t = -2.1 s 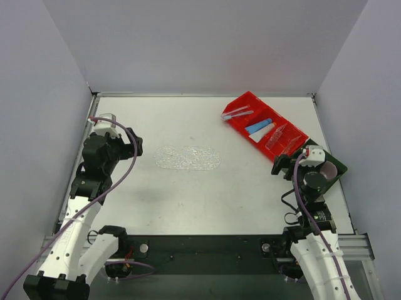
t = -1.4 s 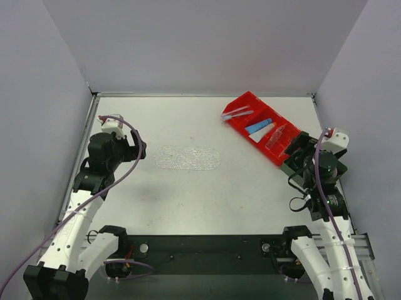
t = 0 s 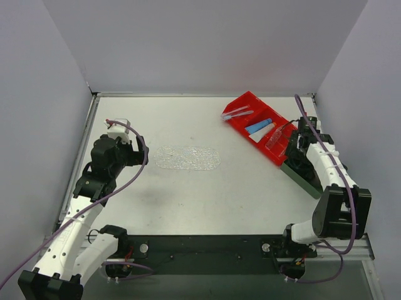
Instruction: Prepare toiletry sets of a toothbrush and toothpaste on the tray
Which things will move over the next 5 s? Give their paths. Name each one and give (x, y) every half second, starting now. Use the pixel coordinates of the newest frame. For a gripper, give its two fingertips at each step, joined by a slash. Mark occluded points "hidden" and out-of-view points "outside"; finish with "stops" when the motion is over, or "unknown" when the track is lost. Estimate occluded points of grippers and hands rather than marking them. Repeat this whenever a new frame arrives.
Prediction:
dark green mug: (303, 165) (303, 165) (303, 165) (303, 165) hidden hidden (233, 150) (216, 152) stops
robot's right gripper: (290, 157)/(302, 160) (291, 158)/(299, 160) (293, 159)/(296, 160) (294, 159)/(296, 159) (291, 147)/(294, 148) (263, 145)/(266, 145) (217, 149)/(219, 148) (205, 151)/(207, 150) (203, 155)/(204, 154) stops

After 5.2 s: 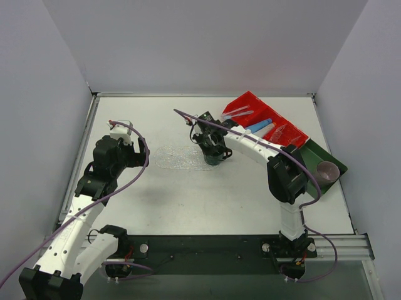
robot's right gripper: (205, 155)/(206, 154) (204, 155)/(205, 154) (203, 155)/(205, 154) (202, 155)/(205, 154) (200, 157)/(208, 152) (201, 150)/(213, 144) (254, 134)/(268, 135) (280, 129)/(292, 134) (279, 126)/(288, 132) (279, 125)/(287, 131) (276, 126)/(283, 132)

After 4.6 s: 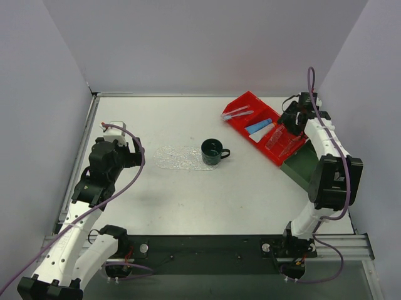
clear textured toothbrush holder: (283, 140) (283, 140) (284, 141) (285, 140) (279, 134) (253, 137) (221, 145) (210, 147) stops
robot's left gripper: (121, 148)/(143, 148) (121, 148)/(143, 148) (121, 148)/(143, 148) (121, 148)/(143, 148) (120, 148)/(142, 148) (136, 146)/(154, 147) (185, 158)/(198, 163) (185, 160)/(197, 161) (188, 157)/(198, 157) (195, 159)/(202, 159) (199, 157)/(199, 157)
robot's right gripper: (278, 124)/(287, 130) (276, 127)/(282, 132) (277, 130)/(280, 132) (281, 129)/(283, 130) (282, 125)/(284, 127) (253, 131)/(255, 131) (215, 153)/(217, 152) (208, 152)/(210, 151) stops

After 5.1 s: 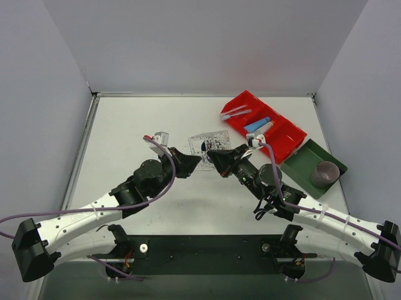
clear textured toothbrush holder: (210, 148) (209, 147) (201, 144) (187, 143) (184, 147) (182, 151) (182, 154) (186, 153) stops
robot's left gripper: (199, 157)/(199, 157) (198, 157)/(199, 157) (191, 152)/(192, 152) (175, 148)/(176, 148) (163, 153)/(164, 153) (166, 158)/(168, 158) (171, 158)/(172, 158) (175, 156)/(176, 156) stops
robot's right gripper: (208, 151)/(210, 150) (207, 152)/(213, 150) (206, 154)/(221, 148) (217, 153)/(234, 145) (246, 149)/(263, 147) (259, 157)/(278, 156) (266, 158)/(286, 157) stops

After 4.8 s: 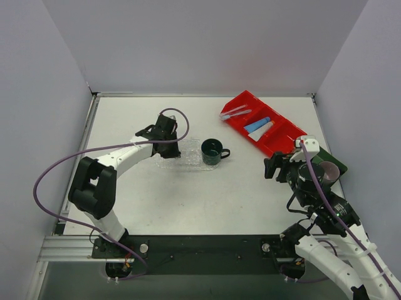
robot's left gripper: (177, 156)/(179, 156) (177, 157)/(179, 157) (177, 158)/(179, 158) (177, 158)/(179, 158) (176, 157)/(180, 157) (175, 156)/(181, 155) (170, 147)/(180, 147) (156, 126)/(171, 130) (141, 128)/(158, 131) (147, 129)/(164, 133) (149, 129)/(166, 133)
robot's right gripper: (265, 159)/(285, 158) (265, 160)/(285, 159) (264, 160)/(285, 159) (264, 160)/(285, 159) (265, 160)/(285, 159) (265, 160)/(285, 159) (264, 161)/(285, 159) (271, 159)/(293, 158) (299, 159)/(315, 166) (309, 161)/(323, 170) (311, 167)/(323, 175)

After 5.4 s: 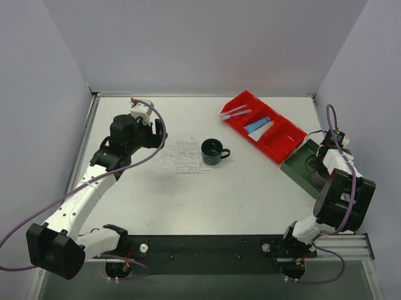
mauve mug: (325, 174) (328, 168) (291, 174) (254, 179) (226, 189) (220, 196) (219, 197) (219, 196) (217, 191) (215, 183) (212, 180)
robot's left gripper: (150, 130)/(167, 134) (152, 130)/(168, 134) (161, 133)/(176, 139) (191, 144)/(199, 154) (209, 159)/(211, 172) (215, 166)/(216, 177) (218, 171)/(218, 179) (220, 176)/(220, 178) (214, 172)/(215, 175) (206, 166)/(207, 169) (197, 162)/(199, 164)
robot's right gripper: (314, 168)/(318, 170) (315, 160)/(318, 161) (284, 132)/(287, 133) (236, 168)/(238, 167) (221, 197)/(222, 195) (216, 206)/(216, 204) (216, 206)/(216, 203) (216, 204)/(217, 201) (217, 199)/(223, 187) (232, 170)/(245, 163) (221, 168)/(233, 166)

